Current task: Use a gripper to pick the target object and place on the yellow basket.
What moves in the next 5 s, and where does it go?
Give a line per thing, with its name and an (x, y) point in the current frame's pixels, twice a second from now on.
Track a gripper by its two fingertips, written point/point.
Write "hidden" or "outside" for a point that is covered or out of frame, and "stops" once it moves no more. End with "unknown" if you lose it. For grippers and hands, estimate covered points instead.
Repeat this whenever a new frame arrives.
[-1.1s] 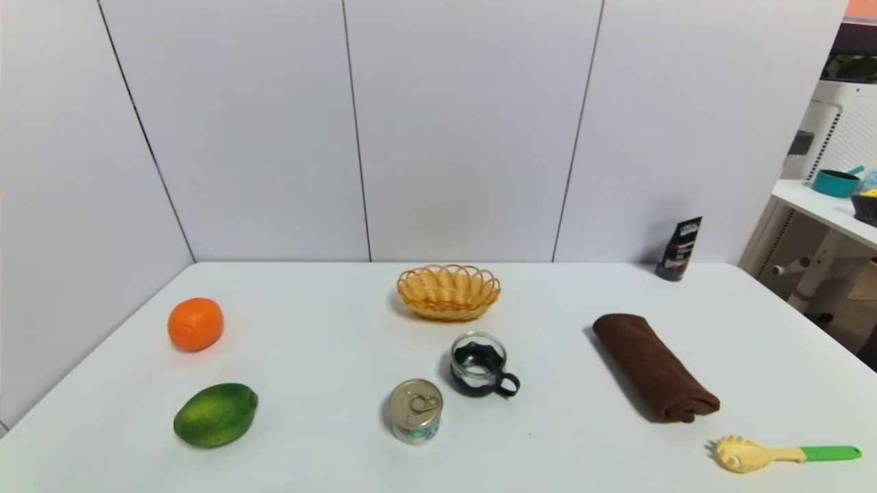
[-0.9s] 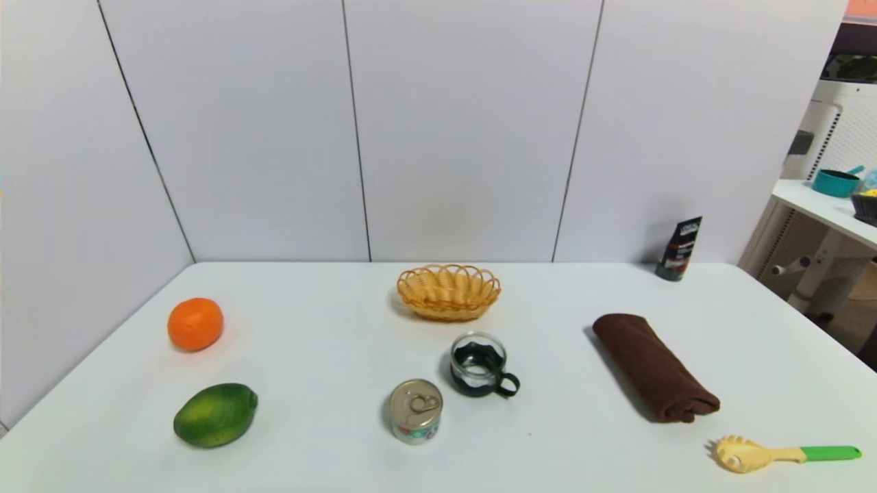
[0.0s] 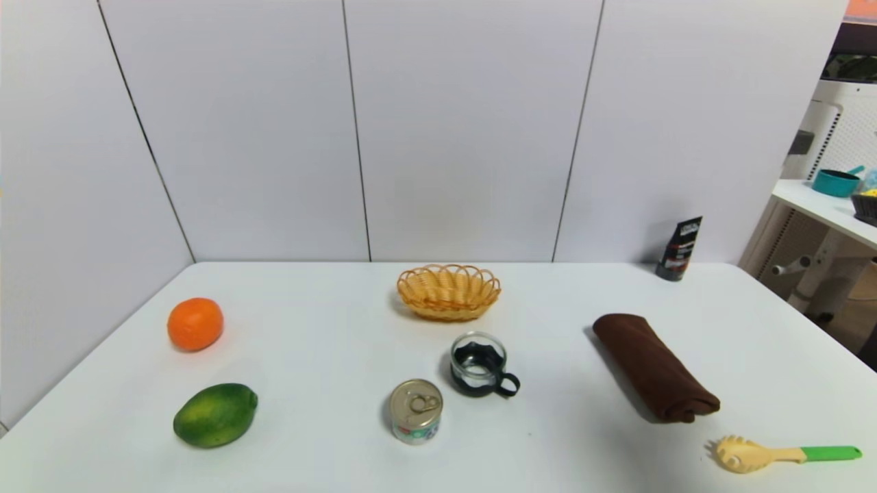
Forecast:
brown rolled towel: (655, 367) (655, 367) (655, 367) (655, 367) (655, 367) (655, 367) (655, 367) (655, 359) (656, 351) (651, 336) (570, 250)
robot's right gripper: outside (672, 194)/(743, 181) (640, 300)/(700, 289) (634, 333)/(691, 322) (625, 350)/(681, 338) (622, 359)/(676, 347) (618, 361)/(671, 349) (621, 361)/(661, 351) (636, 358)/(648, 356) (629, 329)/(640, 326) (548, 239)/(558, 233)

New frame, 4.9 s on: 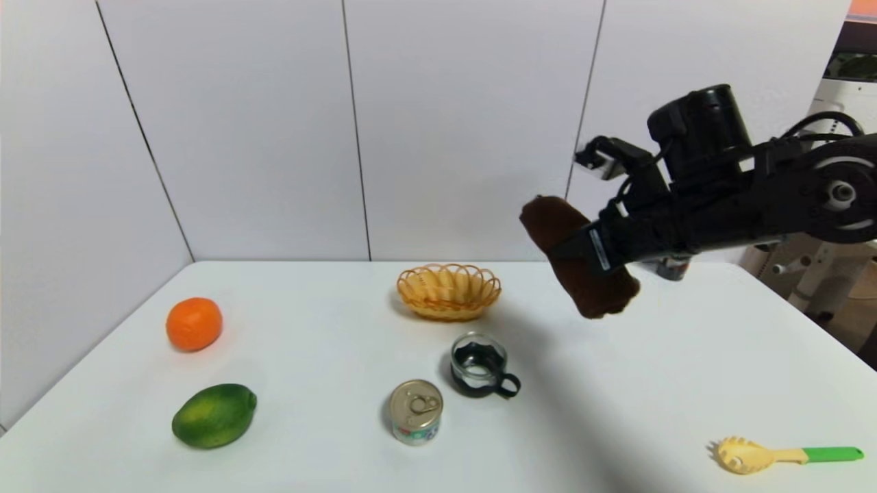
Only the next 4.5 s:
brown rolled towel: (580, 256) (510, 213) (467, 240) (456, 246) (449, 255) (445, 265) (440, 275) stops
robot's right gripper: (561, 252)/(571, 246) (498, 207)/(505, 197) (456, 237)/(460, 225) (444, 247)/(447, 235) (442, 259)/(452, 221) (452, 248)/(466, 199) (495, 176)/(530, 119) (701, 172)/(772, 140) (836, 384)/outside outside

